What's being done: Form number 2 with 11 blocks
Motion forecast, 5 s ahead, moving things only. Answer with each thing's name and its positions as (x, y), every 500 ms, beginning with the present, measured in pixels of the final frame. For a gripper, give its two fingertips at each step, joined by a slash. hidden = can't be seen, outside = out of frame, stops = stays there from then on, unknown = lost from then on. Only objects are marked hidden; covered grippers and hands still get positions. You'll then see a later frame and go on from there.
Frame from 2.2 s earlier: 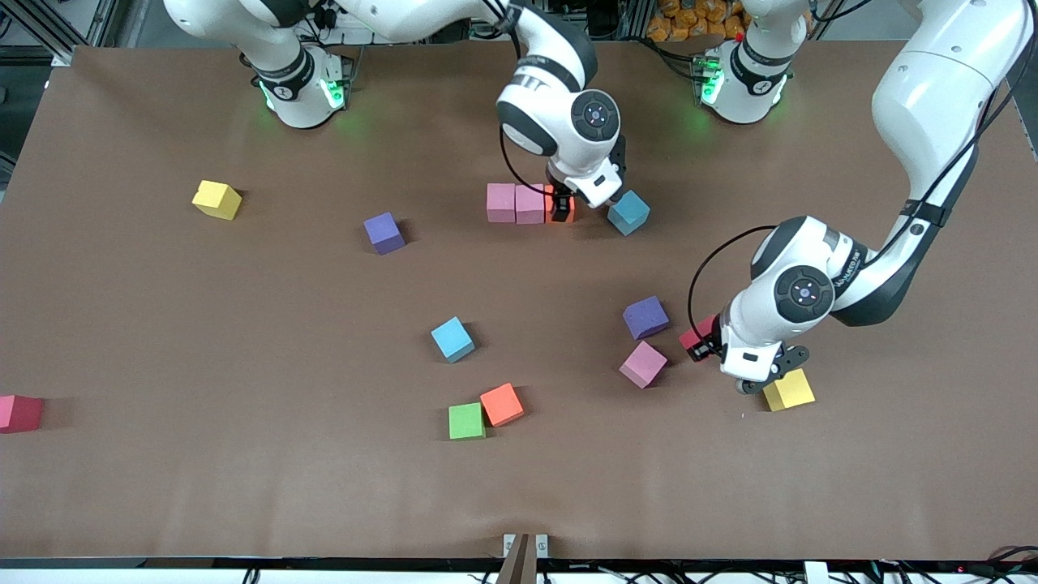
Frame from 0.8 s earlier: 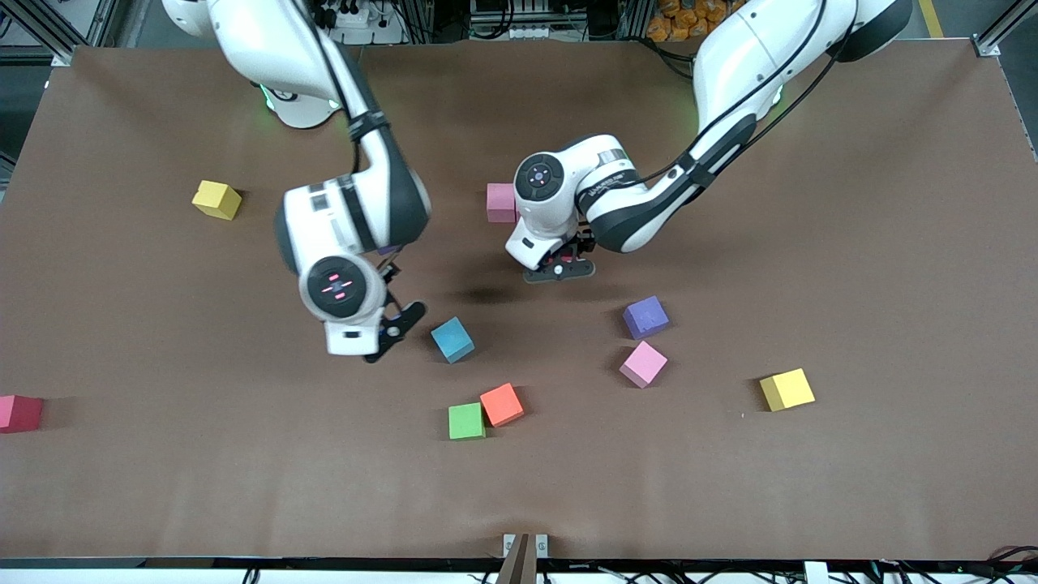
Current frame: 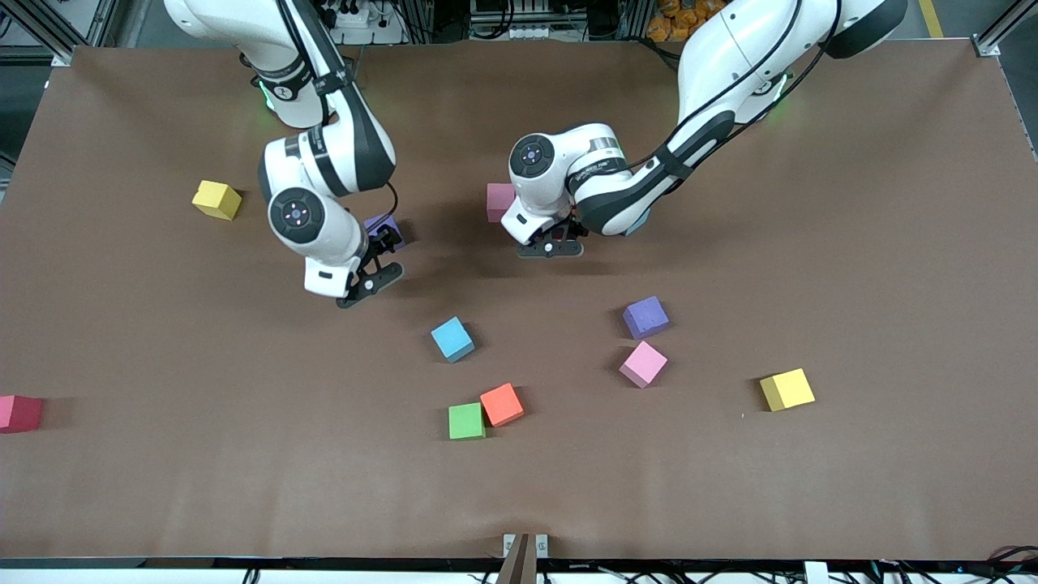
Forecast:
robot's left gripper: (548, 239)/(573, 238) (548, 239)/(573, 238) (548, 238)/(573, 238) (546, 235)/(571, 235) (545, 233)/(570, 233) (543, 232)/(578, 230) (537, 234)/(577, 231) (542, 248)/(584, 241) (617, 311)/(659, 295) (635, 322)/(677, 307) (632, 318)/(674, 306)
robot's right gripper: (351, 273)/(389, 250) (364, 246)/(401, 226) (367, 237)/(404, 219) (368, 237)/(404, 219) (359, 243)/(395, 224) (357, 244)/(393, 225) (358, 242)/(394, 223) (361, 241)/(396, 221) (361, 242)/(396, 222) (366, 242)/(395, 226) (377, 238)/(397, 226)

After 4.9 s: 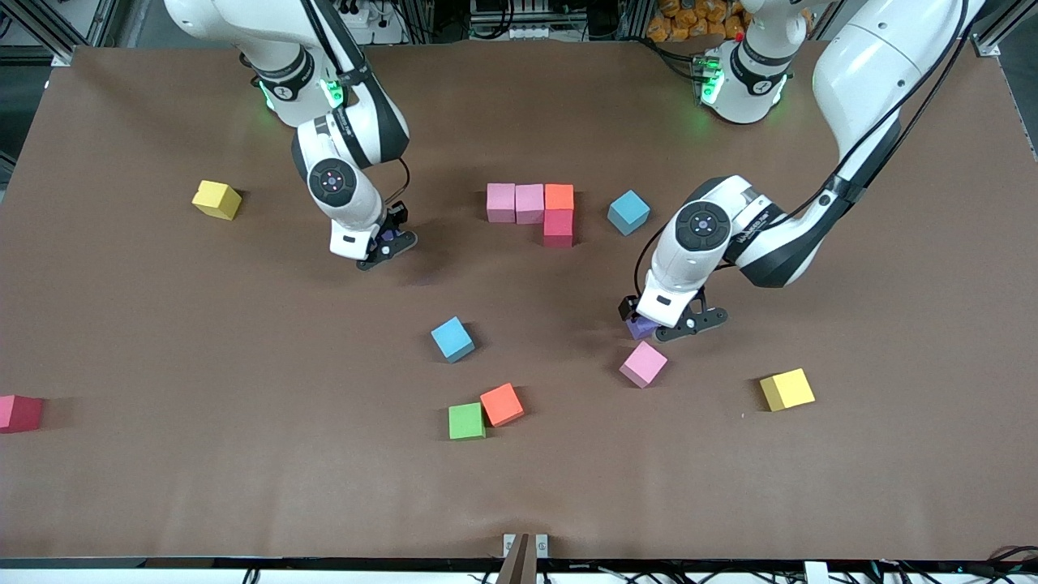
purple block: (384, 232) (410, 233) (436, 239) (495, 252) (538, 264) (549, 273) (554, 272) (557, 269) (560, 266) stops
robot's left gripper: (634, 319)/(675, 305) (629, 319)/(670, 308) (639, 323)/(667, 315) (641, 327)/(667, 318) (650, 333)/(675, 323) stops
robot's right gripper: (373, 240)/(394, 228) (401, 234)/(422, 222) (427, 239)/(451, 231) (480, 243)/(506, 239) (529, 264)/(553, 266) (539, 270)/(562, 272) (543, 268)/(567, 267) (547, 259)/(571, 260) stops

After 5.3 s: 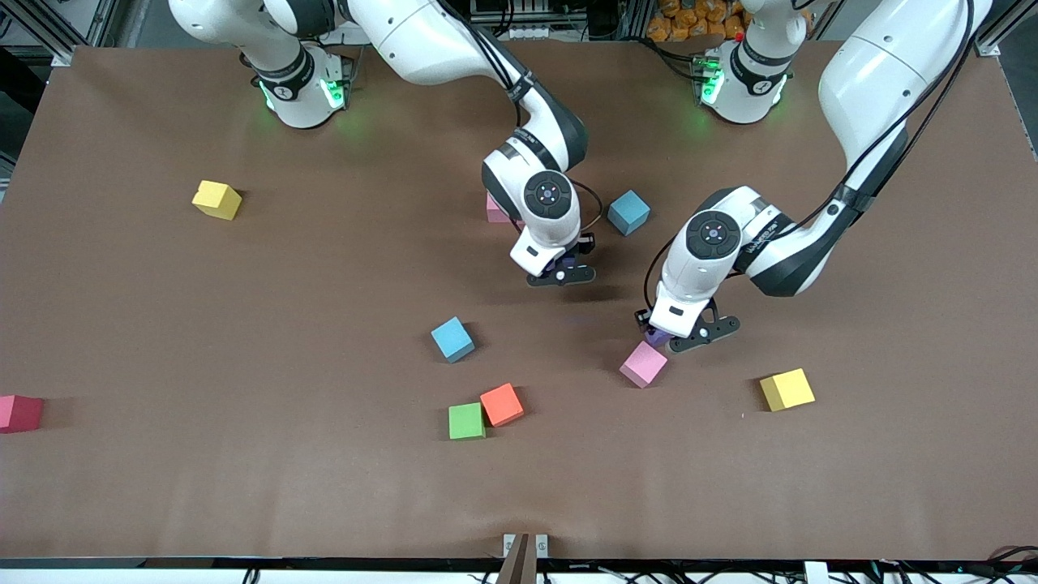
purple block: (662, 326) (662, 326) (662, 326) (660, 325) (659, 323) (650, 313) (634, 292) (609, 273) (571, 264) (537, 258) (525, 264)
robot's left gripper: (651, 331)/(677, 321) (651, 330)/(676, 321) (651, 330)/(676, 320) (651, 330)/(676, 320) (647, 330)/(671, 317) (642, 321)/(661, 303) (635, 304)/(652, 282) (601, 274)/(614, 250) (555, 253)/(562, 227) (537, 270)/(537, 243) (525, 276)/(524, 249)
robot's right gripper: (549, 257)/(572, 255) (552, 253)/(575, 249) (550, 253)/(573, 250) (538, 255)/(579, 250) (541, 254)/(582, 249) (532, 251)/(575, 248) (482, 283)/(525, 272) (409, 356)/(452, 334) (421, 372)/(461, 350) (437, 358)/(474, 333) (431, 357)/(468, 333)

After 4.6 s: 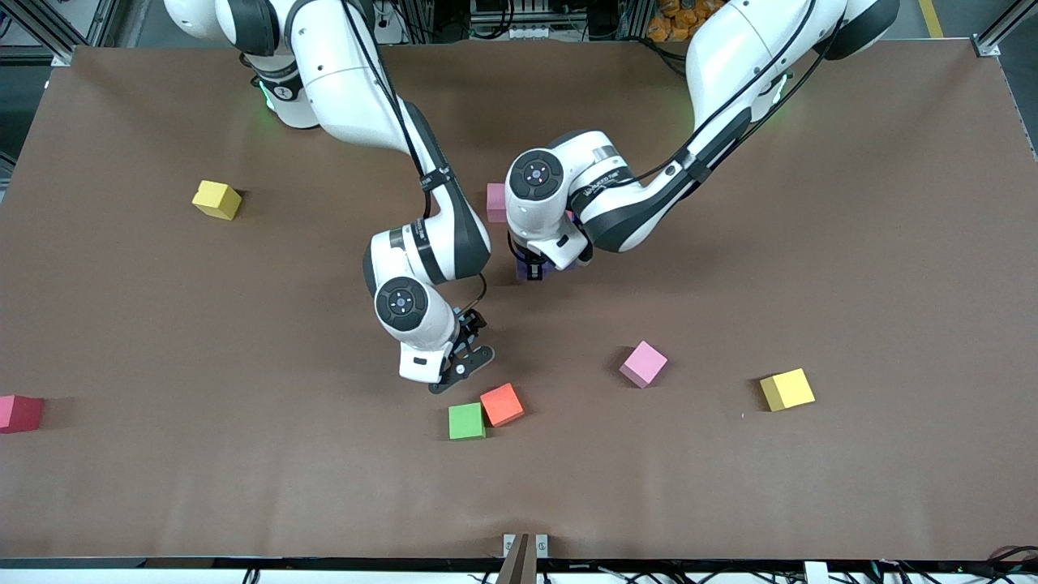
light blue block: (452, 339) (452, 339) (452, 339) (451, 338) (446, 336) (441, 334) (428, 324) stops
robot's right gripper: (436, 358)/(473, 333) (432, 355)/(469, 330) (428, 348)/(464, 322) (434, 343)/(464, 321) (432, 345)/(453, 329) (430, 352)/(446, 331) (416, 340)/(428, 317) (405, 350)/(418, 327) stops

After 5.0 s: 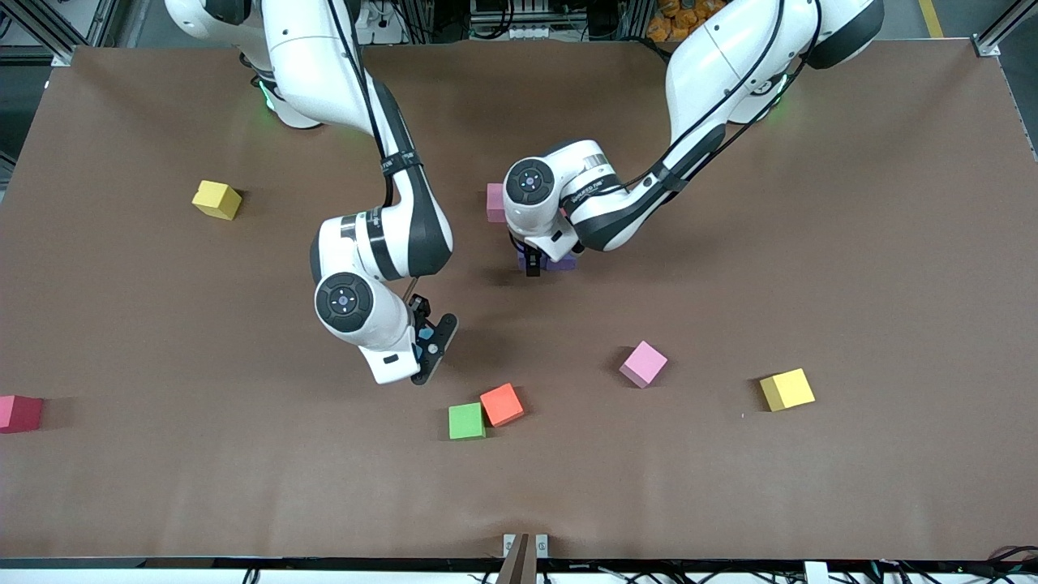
light blue block: (420, 326) (425, 322) (428, 320) hidden (490, 256) (480, 259) (486, 251) (492, 246) stops
robot's left gripper: (533, 266)/(531, 227) (534, 265)/(532, 226) (555, 276)/(554, 234) (613, 327)/(619, 283) (648, 357)/(669, 316) (648, 378)/(668, 339) (639, 385)/(659, 347) stops
robot's right gripper: (409, 352)/(422, 328) (423, 345)/(433, 321) (433, 336)/(435, 311) (460, 308)/(456, 284) (485, 272)/(479, 249) (478, 268)/(471, 246) (483, 261)/(478, 238) (485, 254)/(484, 232) (494, 254)/(494, 232) stops

